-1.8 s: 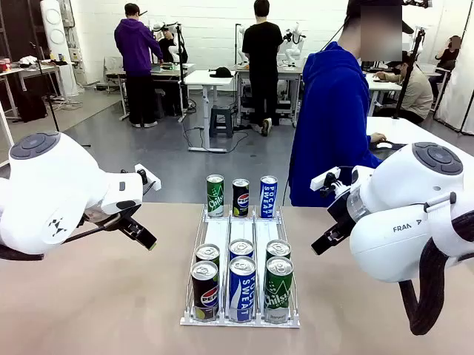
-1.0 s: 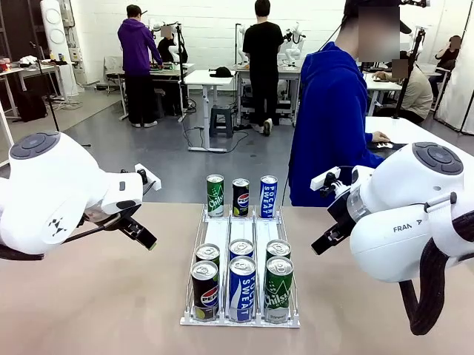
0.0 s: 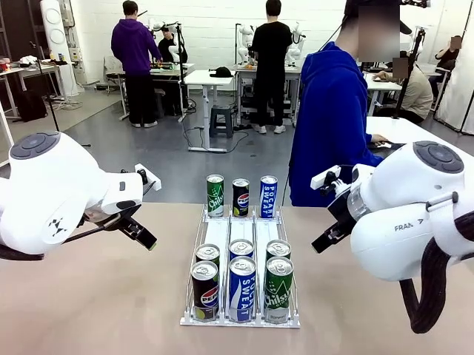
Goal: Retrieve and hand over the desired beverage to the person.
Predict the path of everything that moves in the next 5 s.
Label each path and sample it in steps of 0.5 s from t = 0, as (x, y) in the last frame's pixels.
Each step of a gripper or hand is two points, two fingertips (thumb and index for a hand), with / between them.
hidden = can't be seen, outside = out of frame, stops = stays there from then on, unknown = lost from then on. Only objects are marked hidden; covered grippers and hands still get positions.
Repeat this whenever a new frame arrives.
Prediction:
black serving tray: (408, 159) (408, 159) (408, 159) (408, 159) (408, 159) (402, 155) (395, 150) (387, 145) (372, 148) (318, 145) (284, 144)
hand on the left: outside (430, 170)/(427, 177) (431, 173)/(425, 177) (430, 173)/(424, 177) (430, 174)/(423, 178) (418, 167)/(415, 172) (404, 158)/(405, 164) (389, 149)/(395, 155) (349, 147)/(354, 154) (279, 138)/(280, 145) (242, 134)/(240, 141)
hand on the right: (379, 141)/(389, 141) (378, 141)/(387, 141) outside (378, 142)/(388, 141) (378, 141)/(388, 141) (379, 138)/(388, 137) (379, 135)/(389, 133) (380, 132)/(389, 129) (380, 139)/(389, 139) (349, 144)/(357, 143) (327, 146)/(334, 149)
robot's left gripper: (148, 245)/(125, 228) (123, 201)/(98, 181) (92, 161)/(65, 141) (66, 166)/(54, 153) outside/(6, 139) outside outside stops
robot's right gripper: (341, 231)/(316, 248) (388, 162)/(357, 183) (397, 137)/(364, 160) (411, 149)/(391, 164) outside outside stops

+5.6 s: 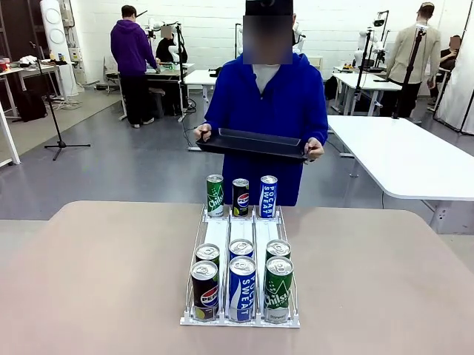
black serving tray: (253, 145) (244, 147) (239, 148) (238, 150) (245, 148) (249, 148) (244, 151) (245, 153) stops
blue Pocari Sweat can: (268, 197) (268, 197) (268, 197) (268, 197) (268, 197) (268, 197) (268, 197) (268, 197) (269, 156) (272, 142) (269, 168)
hand on the left: (210, 132)/(205, 140) (195, 134)/(191, 142) (187, 136)/(184, 145) (185, 137)/(183, 147) (193, 136)/(189, 147) (199, 137)/(194, 147) (196, 141)/(193, 150) (196, 144)/(194, 154) stops
hand on the right: (307, 149)/(311, 158) (299, 149)/(305, 155) (294, 150)/(301, 154) (292, 150)/(299, 155) (298, 148)/(304, 154) (303, 145)/(307, 153) (277, 159)/(288, 168) (268, 172)/(274, 185) (268, 133)/(274, 145) (270, 118)/(276, 129) (267, 145)/(274, 157)

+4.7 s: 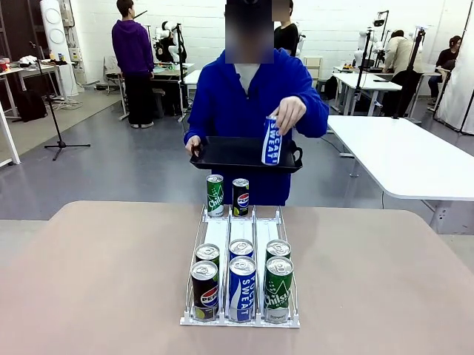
blue Pocari Sweat can: (273, 141) (267, 186) (267, 197) stops
hand on the right: (270, 116)/(278, 127) (265, 165)/(272, 177) (271, 169)/(275, 182) (289, 154)/(288, 167) (294, 149)/(291, 162) (295, 147)/(292, 159) (299, 144)/(296, 157) (304, 142)/(301, 155) stops
robot's left gripper: outside outside outside outside (1, 110)/outside (146, 194)/(98, 184) (219, 233)/(170, 220) (238, 226)/(193, 214) (237, 223)/(192, 212) (249, 233)/(202, 225) (267, 252)/(219, 250)

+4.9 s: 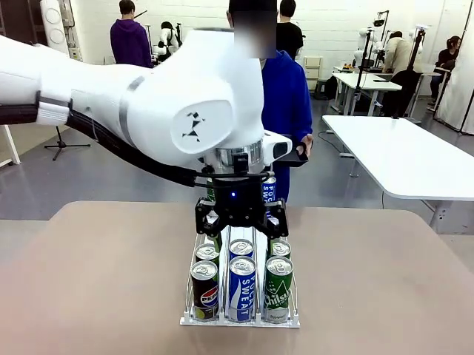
blue Pocari Sweat can: (241, 289) (241, 289) (241, 289) (241, 289) (241, 289) (241, 289) (240, 289) (239, 289) (238, 279) (237, 237) (236, 195)
blue Pocari Sweat can: (241, 269) (241, 269) (241, 269) (241, 269) (241, 269) (241, 269) (241, 269) (241, 269) (241, 269) (241, 276) (241, 283)
robot's left gripper: (268, 251)/(220, 248) (266, 255)/(220, 251) (268, 257)/(223, 254) (265, 259)/(221, 256) (261, 265)/(218, 261) (260, 271)/(216, 265) (253, 273)/(221, 269) (251, 276)/(224, 272) (250, 263)/(222, 260) (220, 190)/(183, 187) (235, 136)/(198, 136)

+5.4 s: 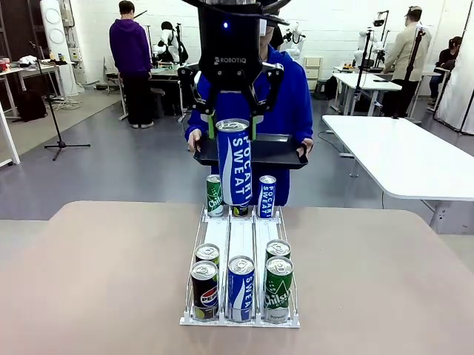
black serving tray: (250, 151) (244, 152) (240, 163) (238, 189) (236, 191) (236, 192) (235, 189) (236, 188) (237, 184) (239, 181) (240, 178)
blue Pocari Sweat can: (235, 162) (234, 161) (234, 160) (234, 160) (230, 158) (221, 138) (206, 130) (202, 130) (203, 133) (201, 141) (197, 147)
hand on the left: (198, 138)/(197, 149) (186, 137)/(184, 151) (176, 145)/(173, 163) (169, 167)/(163, 189) (164, 170)/(159, 192) (163, 173)/(159, 194) (161, 169)/(159, 189) (163, 166)/(160, 186) (164, 163)/(162, 183) (165, 161)/(164, 181) (167, 158)/(165, 178)
hand on the right: (304, 143)/(300, 155) (308, 140)/(306, 156) (310, 148)/(310, 165) (306, 169)/(313, 186) (301, 169)/(310, 187) (301, 169)/(310, 188) (302, 168)/(311, 186) (305, 166)/(313, 184) (307, 163)/(314, 181) (307, 160)/(314, 177) (308, 157)/(314, 175)
robot's left gripper: (249, 136)/(215, 135) (250, 135)/(215, 133) (250, 134)/(215, 133) (249, 134)/(215, 133) (244, 133)/(212, 133) (229, 115)/(203, 117) (214, 110)/(189, 110) (211, 112)/(187, 110) (210, 115)/(187, 114) (209, 123)/(186, 122) (205, 131)/(182, 128)

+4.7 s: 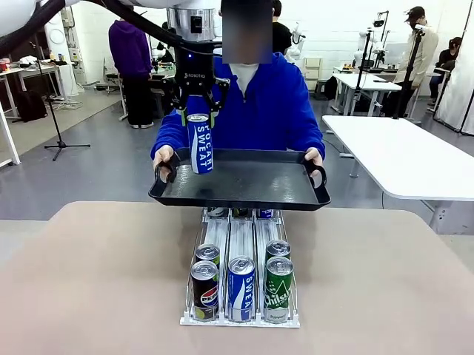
black serving tray: (240, 180) (240, 177) (240, 180) (240, 180) (239, 170) (240, 149) (238, 144) (240, 154) (243, 158) stops
blue Pocari Sweat can: (200, 143) (196, 149) (196, 155) (196, 156) (197, 146) (203, 127) (205, 128) (210, 138) (213, 141) stops
hand on the left: (166, 160)/(164, 180) (167, 157)/(165, 177) (169, 160)/(166, 180) (169, 159)/(167, 180) (171, 150)/(169, 169) (180, 131)/(178, 147) (184, 131)/(184, 144) (189, 141)/(189, 154) (191, 145)/(189, 157) (198, 149)/(192, 160) (217, 162)/(203, 175)
hand on the right: (307, 158)/(314, 176) (308, 157)/(315, 175) (307, 160)/(314, 178) (305, 159)/(314, 178) (304, 150)/(312, 170) (301, 134)/(305, 155) (292, 131)/(294, 149) (290, 143)/(292, 158) (291, 148)/(293, 162) stops
robot's left gripper: (208, 127)/(185, 125) (204, 133)/(182, 130) (205, 135)/(180, 133) (211, 130)/(174, 126) (205, 111)/(171, 107) (138, 128)/(110, 128) (111, 138)/(81, 142) (111, 137)/(81, 142) (108, 138)/(80, 141) (63, 142)/(50, 144) (58, 138)/(50, 145)

